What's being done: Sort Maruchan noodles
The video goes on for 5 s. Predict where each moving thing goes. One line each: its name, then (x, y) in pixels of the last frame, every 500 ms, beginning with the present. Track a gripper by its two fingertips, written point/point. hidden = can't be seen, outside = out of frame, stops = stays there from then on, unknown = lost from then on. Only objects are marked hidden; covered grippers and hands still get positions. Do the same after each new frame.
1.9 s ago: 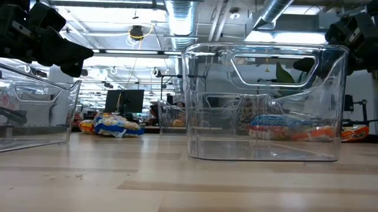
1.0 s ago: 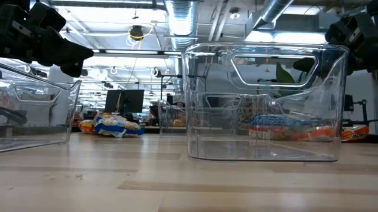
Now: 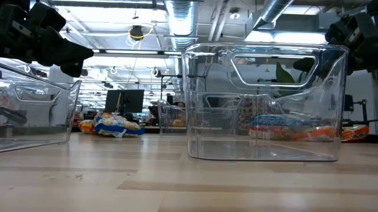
blue noodle packet: (279, 122) (279, 122) (279, 122) (279, 122) (278, 121) (278, 120) (259, 114) (239, 107) (221, 104) (213, 123) (211, 128)
red noodle packet: (270, 132) (270, 132) (270, 132) (270, 132) (270, 132) (270, 132) (267, 132) (264, 132) stops
robot's left gripper: (92, 53)/(92, 53) (92, 53)/(92, 53) (92, 53)/(92, 53) (92, 53)/(92, 53) (92, 53)/(92, 53) (92, 53)/(92, 53) (92, 53)/(92, 53) (92, 53)/(92, 53) (92, 53)/(92, 53) (102, 54)/(101, 52) (119, 74)/(118, 71)
robot's right gripper: (295, 67)/(294, 68) (293, 21)/(292, 23) (282, 78)/(290, 81) (278, 108)/(288, 107) (277, 119)/(286, 116) (282, 120)/(282, 120) (262, 79)/(262, 79) (225, 61)/(225, 61) (219, 82)/(222, 83) (221, 58)/(230, 61) (223, 53)/(232, 56)

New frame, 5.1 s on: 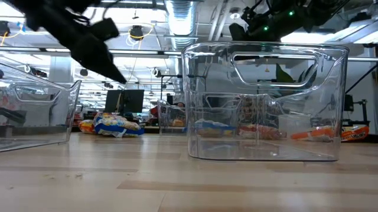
blue noodle packet: (118, 125) (118, 125) (117, 125) (118, 120) (137, 85) (169, 78) (183, 101) (182, 119) (181, 123) stops
robot's left gripper: (126, 82)/(125, 81) (129, 116)/(129, 118) (124, 128)/(124, 135) (122, 126)/(122, 126) (138, 71)/(138, 71) (171, 58)/(171, 58) (193, 91)/(193, 91) (180, 77)/(183, 81) (152, 45)/(152, 39) (130, 28)/(125, 19) (130, 25)/(124, 16)
robot's right gripper: (223, 55)/(232, 58) (225, 59)/(234, 62) (225, 61)/(234, 63) (225, 61)/(234, 64) (225, 61)/(234, 64) (225, 60)/(234, 63) (225, 61)/(235, 64) (227, 61)/(236, 64) (258, 81)/(266, 81) (361, 75)/(372, 91) outside

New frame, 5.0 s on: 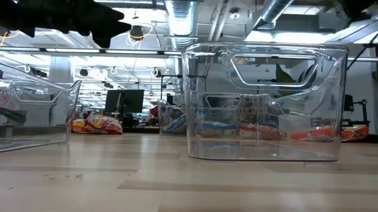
blue noodle packet: hidden hidden hidden hidden hidden (331, 50) (243, 42) (216, 74) (212, 108) (216, 114) (216, 114)
robot's left gripper: (130, 25)/(124, 16) (131, 22)/(125, 15) (131, 25)/(124, 18) (130, 26)/(124, 20) (130, 27)/(124, 20) (131, 29)/(126, 24) (133, 29)/(131, 24) (131, 41)/(129, 37) stops
robot's right gripper: outside outside outside outside outside (335, 26)/(335, 26) (239, 18)/(239, 18) (224, 72)/(224, 72) (216, 88)/(217, 87) (222, 65)/(228, 64) (264, 79)/(270, 77)

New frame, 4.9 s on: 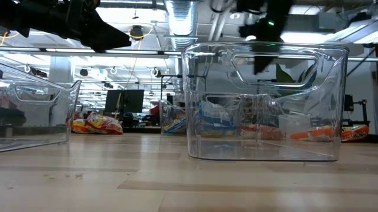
red noodle packet: (104, 124) (104, 124) (104, 124) (105, 124) (109, 121) (115, 112) (131, 84) (175, 48) (216, 47) (235, 104) (241, 130)
robot's left gripper: (131, 43)/(129, 38) (131, 47)/(130, 43) (122, 93)/(127, 96) (111, 119)/(115, 124) (104, 127)/(106, 132) (116, 118)/(116, 118) (136, 74)/(136, 74) (175, 35)/(175, 35) (214, 17)/(214, 17) (229, 36)/(229, 34) (178, 16)/(175, 10)
robot's right gripper: (257, 75)/(263, 72) (252, 64)/(259, 68) (241, 58)/(248, 63) (238, 70)/(246, 74) (237, 70)/(245, 74) (237, 70)/(244, 74) (237, 69)/(244, 73) (234, 64)/(241, 69) (234, 64)/(242, 68) (234, 64)/(242, 68) (241, 70)/(251, 74)

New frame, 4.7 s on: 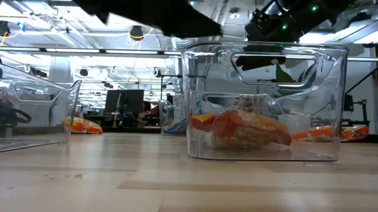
red noodle packet: hidden hidden hidden hidden hidden (257, 77) (249, 64) (256, 87) (262, 105) stops
robot's left gripper: (220, 29)/(220, 26) (150, 9)/(147, 1) (129, 8)/outside (130, 23)/(127, 16) (130, 23)/(127, 16) (130, 23)/(127, 17) (130, 26)/(128, 20) (130, 26)/(128, 21) stops
robot's right gripper: (235, 65)/(243, 68) (254, 84)/(265, 87) (259, 118)/(272, 121) (260, 131)/(270, 132) (276, 121)/(276, 121) (253, 55)/(253, 55) (259, 56)/(258, 57) (250, 57)/(251, 64) outside/(337, 7) outside outside

